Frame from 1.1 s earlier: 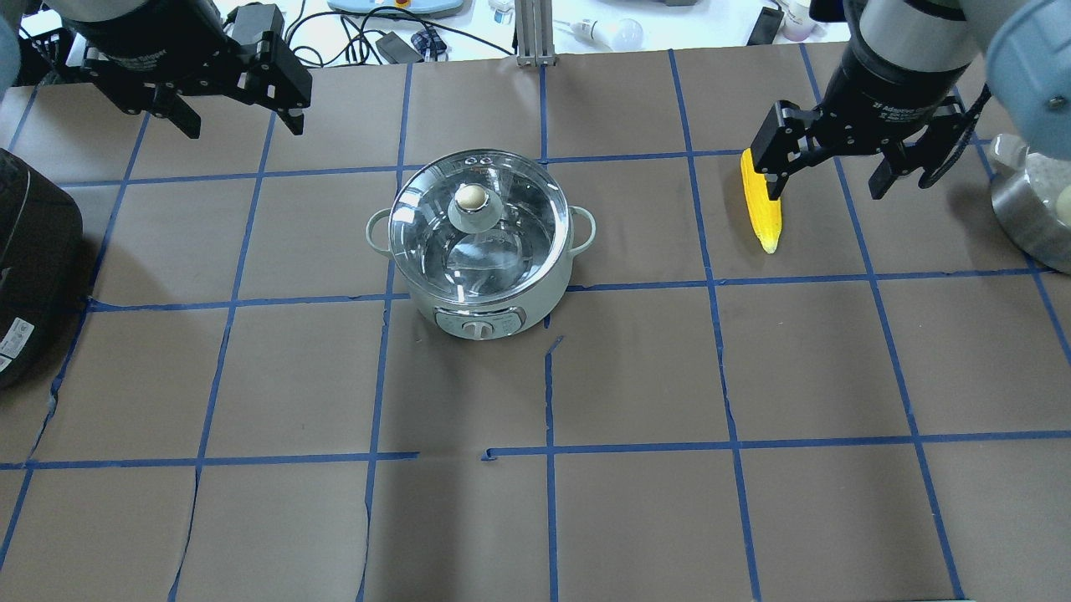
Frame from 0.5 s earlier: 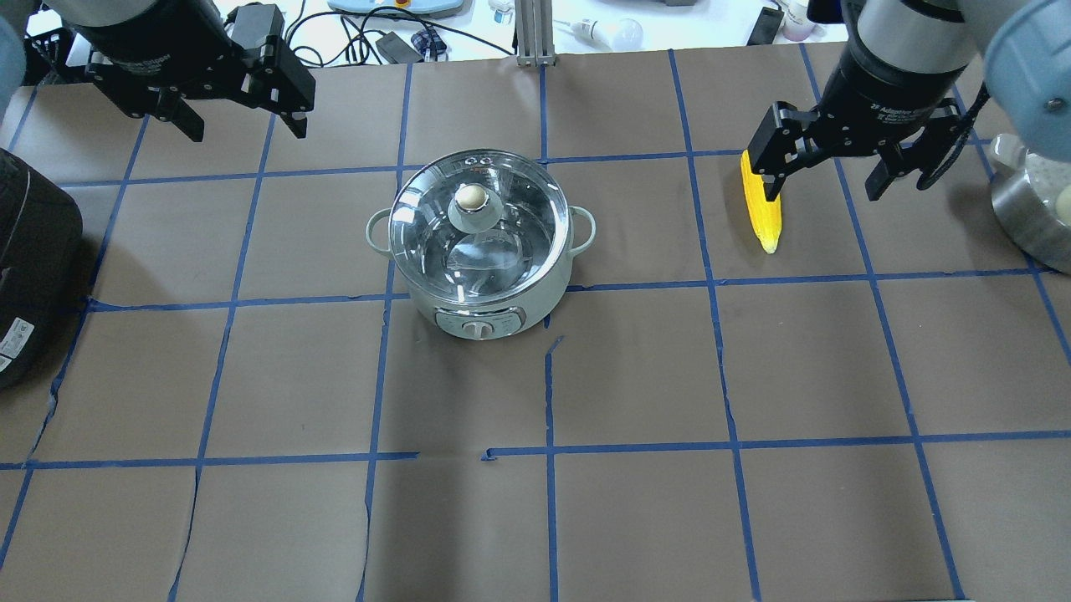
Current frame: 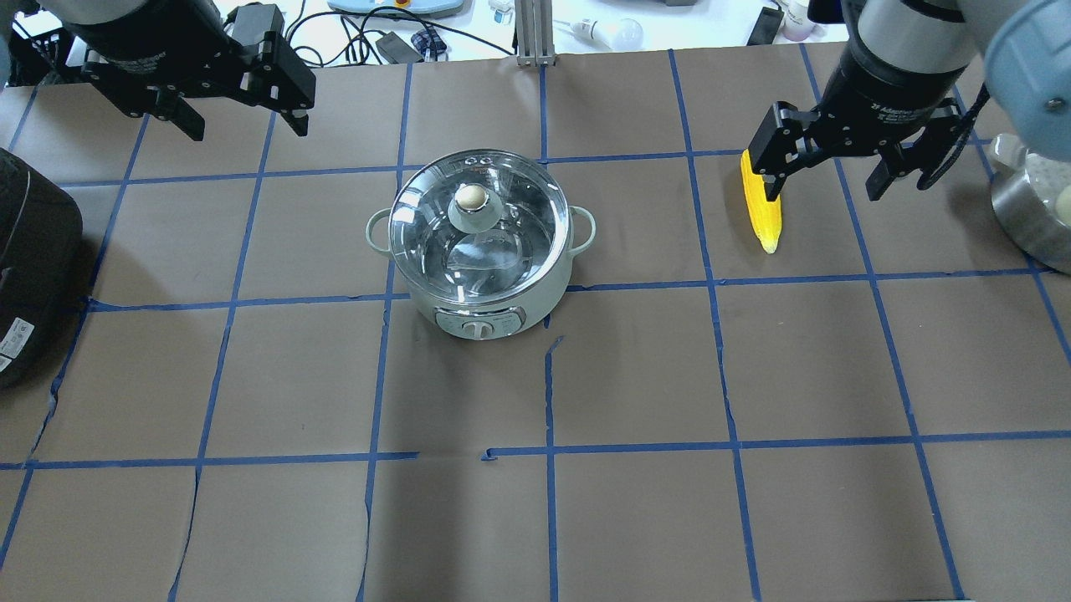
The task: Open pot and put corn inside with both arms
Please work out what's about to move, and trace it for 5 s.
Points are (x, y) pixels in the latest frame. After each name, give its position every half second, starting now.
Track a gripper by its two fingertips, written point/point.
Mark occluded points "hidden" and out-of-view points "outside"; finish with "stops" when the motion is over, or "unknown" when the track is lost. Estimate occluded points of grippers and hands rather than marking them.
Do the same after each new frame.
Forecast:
glass pot lid: (479, 226) (479, 226) (479, 226) (479, 226) (479, 226) (479, 226) (479, 226) (479, 226) (484, 220) (437, 200) (318, 190)
yellow corn cob: (761, 197) (761, 197) (761, 197) (761, 197) (761, 197) (761, 197) (761, 197) (761, 197) (761, 197) (761, 197) (757, 175)
robot's left gripper: (206, 133)/(301, 128) (207, 135)/(303, 130) (206, 146)/(302, 140) (246, 109)/(336, 101) (391, 134)/(463, 127) (428, 176)/(495, 170) (445, 200)/(500, 194) (452, 211)/(498, 206) (463, 203)/(498, 199) (427, 183)/(464, 179) (279, 159)/(316, 158)
robot's right gripper: (772, 193)/(866, 193) (773, 194)/(866, 193) (773, 194)/(867, 193) (774, 194)/(868, 193) (773, 194)/(867, 193) (779, 189)/(871, 191) (800, 156)/(878, 158) (769, 158)/(832, 159) (742, 179)/(798, 179) (737, 190)/(789, 191) (751, 175)/(776, 176)

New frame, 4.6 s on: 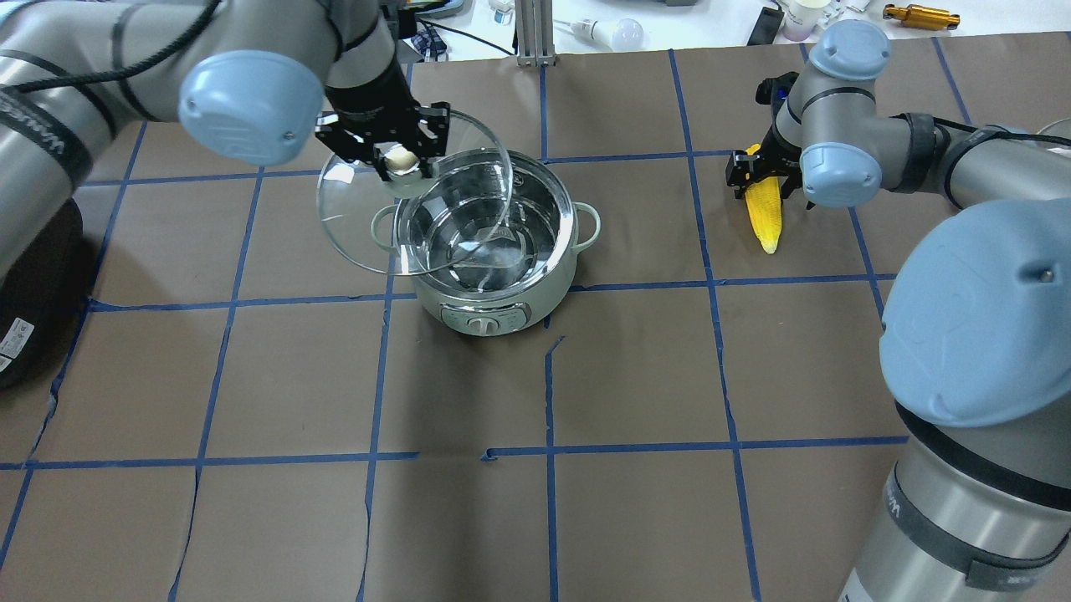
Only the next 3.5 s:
glass pot lid: (415, 192) (282, 189) (229, 250) (215, 286) (216, 297) stops
yellow corn cob: (761, 197) (755, 167) (615, 143) (516, 185) (492, 216) (493, 236) stops
robot's left gripper: (390, 174)/(428, 171) (250, 167)/(287, 166) (194, 238)/(226, 238) (186, 278)/(217, 276) (187, 285)/(223, 283) (176, 267)/(233, 265) (201, 202)/(271, 199) (263, 169)/(346, 162)
robot's right gripper: (739, 191)/(787, 191) (743, 159)/(769, 160) (607, 119)/(634, 121) (490, 168)/(514, 166) (477, 205)/(516, 200) (490, 158)/(557, 154) (659, 107)/(737, 110) (747, 140)/(836, 138)

